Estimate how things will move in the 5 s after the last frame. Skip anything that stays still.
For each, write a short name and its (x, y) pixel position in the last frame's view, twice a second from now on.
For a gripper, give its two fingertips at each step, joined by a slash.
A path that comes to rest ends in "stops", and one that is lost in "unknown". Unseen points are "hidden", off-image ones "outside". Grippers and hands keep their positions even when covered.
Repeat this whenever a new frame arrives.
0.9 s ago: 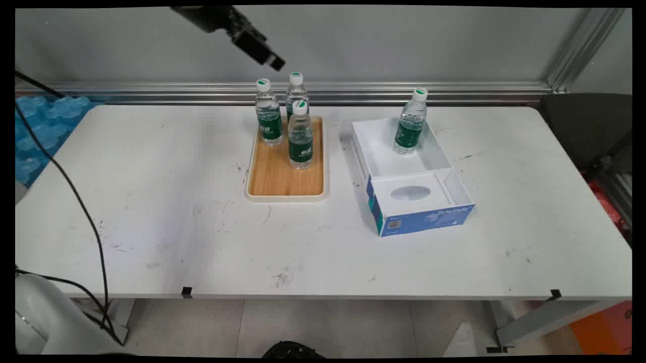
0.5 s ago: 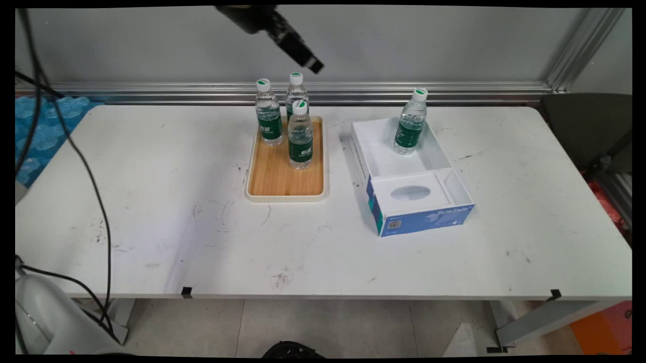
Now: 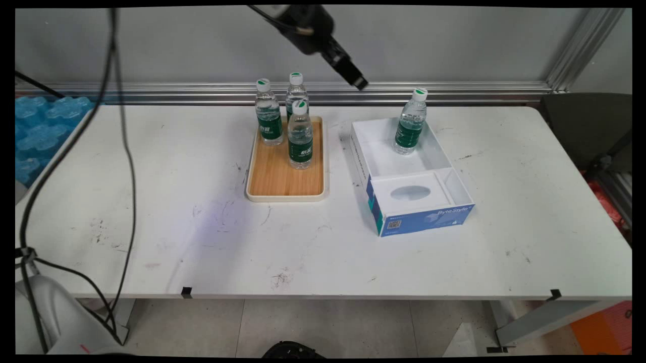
water bottle with green label: (410, 124) (410, 124) (410, 124) (410, 123) (410, 120) (408, 96) (407, 73) (372, 54) (318, 47) (273, 56) (241, 68)
black robot gripper: (362, 86)/(359, 76) (395, 106)/(391, 95) (406, 112)/(402, 102) (415, 117)/(411, 108) (424, 119)/(420, 110) (423, 95)/(419, 87) (422, 71)/(418, 64) (388, 46)/(385, 40) (334, 39)/(333, 33) (287, 44)/(287, 37) (256, 64)/(257, 57)

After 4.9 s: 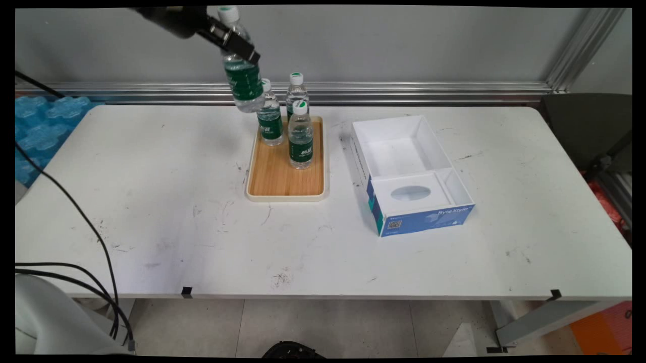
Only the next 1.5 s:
water bottle with green label: (240, 64) (246, 97) (258, 121) (263, 136)
black robot gripper: (255, 59)/(256, 52) (257, 94)/(258, 86) (268, 120)/(269, 111) (274, 136)/(274, 126)

